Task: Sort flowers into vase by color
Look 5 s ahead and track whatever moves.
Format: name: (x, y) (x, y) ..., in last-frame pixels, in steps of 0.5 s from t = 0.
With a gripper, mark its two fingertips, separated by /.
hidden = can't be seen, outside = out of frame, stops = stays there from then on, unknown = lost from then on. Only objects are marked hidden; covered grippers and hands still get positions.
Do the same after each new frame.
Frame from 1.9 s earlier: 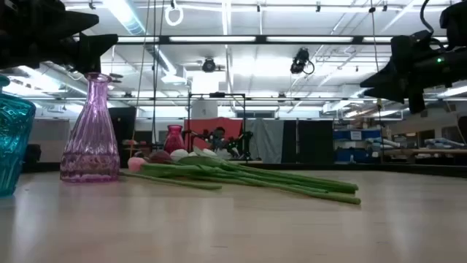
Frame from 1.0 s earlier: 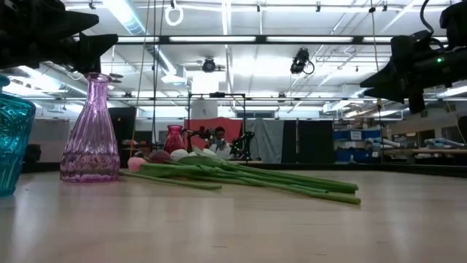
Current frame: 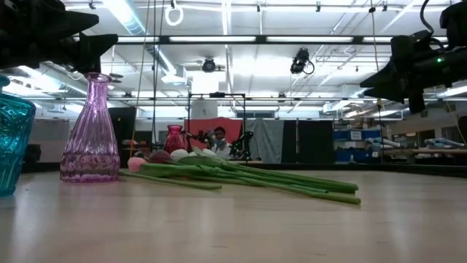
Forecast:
robot's left gripper: (115, 37)/(95, 19) (113, 33)/(91, 9) (113, 29)/outside (115, 28)/(96, 0) outside (108, 3)/outside (124, 43)/(114, 22) (126, 67)/(121, 47) (126, 72)/(123, 54) (126, 78)/(124, 60) (125, 82)/(123, 66)
robot's right gripper: (360, 87)/(365, 95) (360, 87)/(365, 95) (361, 86)/(365, 94) (360, 50)/(362, 61) (358, 12)/(352, 26) (288, 86)/(288, 94) (258, 123)/(259, 127) (268, 143)/(269, 145) (254, 134)/(258, 138) (238, 168)/(243, 168) (248, 176)/(250, 175)

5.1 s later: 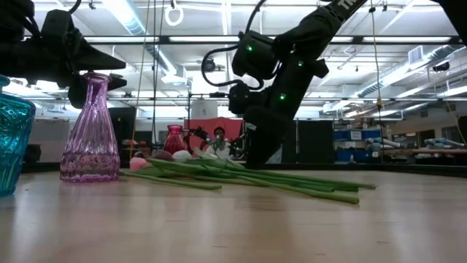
white tulip: (271, 171) (275, 156) (220, 79) (198, 53) (187, 42) (186, 58) (180, 79) (189, 94) stops
dark red tulip: (247, 178) (262, 181) stops
pink tulip: (222, 175) (209, 172) stops
robot's left gripper: (125, 82)/(124, 65) (126, 78)/(124, 61) (126, 77)/(124, 60) (126, 72)/(124, 56) (124, 77)/(126, 64) (123, 78)/(126, 66) (122, 76)/(126, 65) stops
robot's right gripper: (251, 177)/(253, 176) (262, 160)/(262, 160) (221, 79)/(221, 79) (182, 48)/(182, 49) (184, 30)/(185, 30) (185, 47)/(186, 47) (177, 68)/(178, 70) (184, 86)/(189, 92) (217, 88)/(220, 95) (248, 133)/(249, 133) (256, 172)/(257, 169)

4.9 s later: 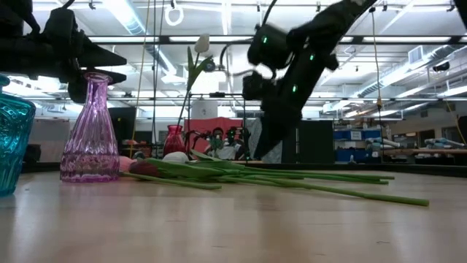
white tulip: (264, 169) (265, 167) (263, 149) (257, 129) (255, 145) (258, 166) (258, 166) (258, 166) (260, 152) (244, 111) (262, 120)
dark red tulip: (267, 169) (268, 168) (268, 151) (265, 133) (265, 148) (267, 169) stops
robot's right gripper: (257, 161)/(258, 160) (257, 175)/(257, 173) (256, 145)/(256, 145) (247, 122)/(247, 123) (259, 144)/(260, 145) (256, 162)/(257, 161) (251, 166)/(252, 165) (255, 168)/(255, 168) (255, 150)/(255, 150) (246, 112)/(246, 112) (268, 128)/(268, 128)

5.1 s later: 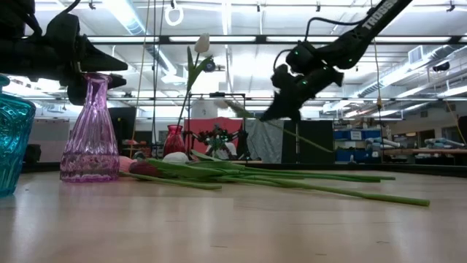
white tulip: (266, 122) (205, 83) (178, 74) (174, 75) (170, 77) (181, 96) (192, 104) stops
robot's right gripper: (258, 119)/(258, 119) (202, 77)/(202, 77) (178, 66)/(178, 66) (175, 57)/(175, 58) (168, 62)/(168, 62) (178, 77)/(176, 81) (186, 86)/(185, 92) (198, 84)/(197, 90) (229, 107)/(229, 114) (252, 157)/(250, 158) (263, 169)/(261, 166)

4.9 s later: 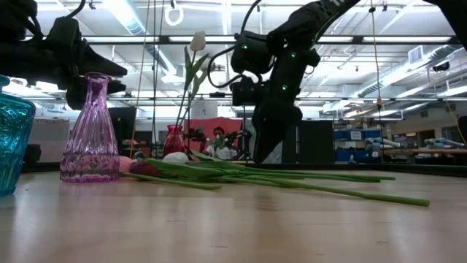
dark red tulip: (267, 169) (271, 159) (275, 150) (237, 95) (225, 48) (221, 31) (215, 28) (212, 30) (198, 19) (158, 3) (118, 2)
robot's left gripper: (125, 87)/(125, 72) (125, 86)/(126, 72) (125, 86)/(126, 71) (127, 69)/(129, 56) (144, 75)/(146, 64) (177, 57)/(183, 44) (205, 53)/(212, 43) (216, 54)/(223, 45) (219, 43)/(219, 42) (167, 8)/(166, 6) outside
robot's right gripper: (259, 164)/(257, 162) (272, 178)/(270, 177) (280, 160)/(280, 160) (242, 104)/(241, 104) (221, 50)/(221, 51) (218, 18)/(217, 19) (212, 21)/(211, 21) (207, 22)/(207, 23) (208, 33)/(207, 36) (249, 63)/(242, 69) (250, 72)/(245, 78)

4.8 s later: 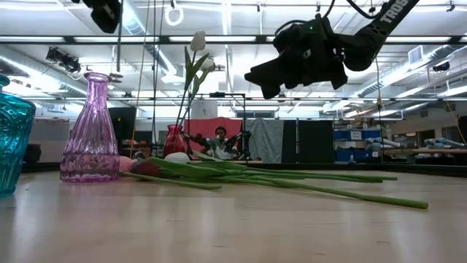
dark red tulip: (121, 1) (113, 4) (112, 9) (122, 24) (109, 46) (103, 63) (102, 67) stops
robot's left gripper: outside outside (119, 3)/(119, 2) (131, 31)/(130, 30) (122, 36)/(118, 30) (98, 57)/(90, 39) (101, 64)/(96, 52) (107, 56)/(102, 45) (105, 68)/(97, 56) (103, 62)/(96, 49) (99, 65)/(93, 52)
robot's right gripper: (251, 71)/(245, 76) (251, 73)/(245, 79) (251, 76)/(246, 81) (252, 78)/(247, 84) (252, 85)/(247, 90) (250, 88)/(246, 93) (263, 137)/(261, 137) (257, 142)/(253, 142) (249, 157)/(246, 155) (236, 163)/(236, 162) (247, 163)/(246, 162)

